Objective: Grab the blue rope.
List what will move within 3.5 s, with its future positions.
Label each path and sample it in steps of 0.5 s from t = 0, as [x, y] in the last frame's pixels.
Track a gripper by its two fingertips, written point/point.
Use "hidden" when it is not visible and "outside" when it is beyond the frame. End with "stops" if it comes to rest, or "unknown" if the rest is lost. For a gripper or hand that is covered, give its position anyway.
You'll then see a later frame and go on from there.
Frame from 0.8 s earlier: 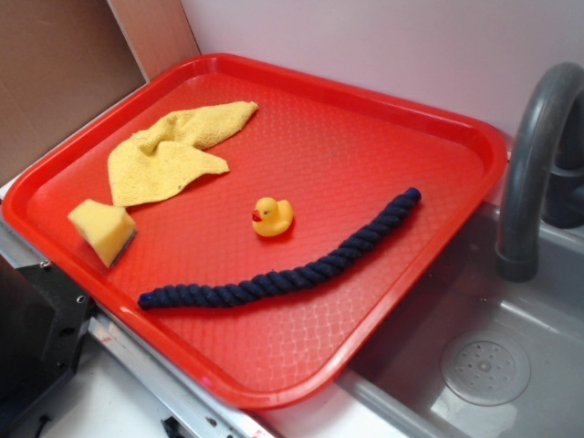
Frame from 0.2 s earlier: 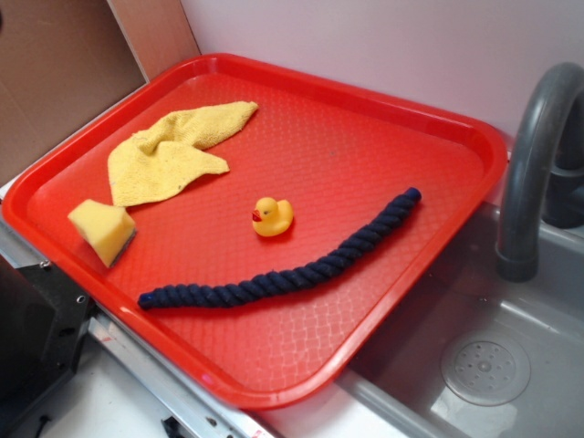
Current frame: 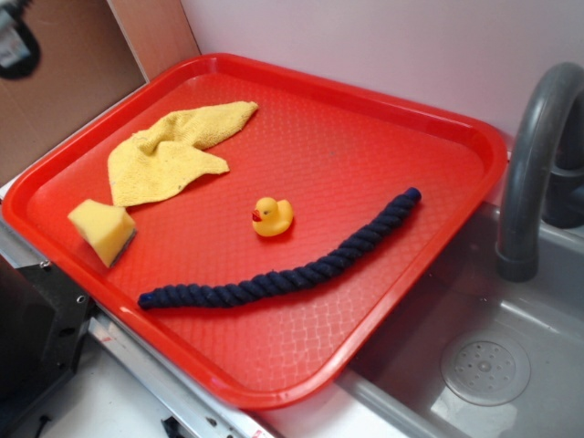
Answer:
blue rope: [294, 278] [294, 278] [294, 278] [294, 278] [296, 277] [266, 218] [215, 122] [173, 46]
yellow rubber duck: [273, 217] [273, 217] [273, 217] hidden hidden hidden hidden [296, 226]
black robot gripper: [22, 69]/[0, 14] [146, 177]/[121, 105] [245, 277]/[218, 188] [264, 323]/[243, 227] [261, 323]/[249, 253] [237, 248]/[227, 211] [194, 141]/[182, 115] [160, 55]/[146, 38]

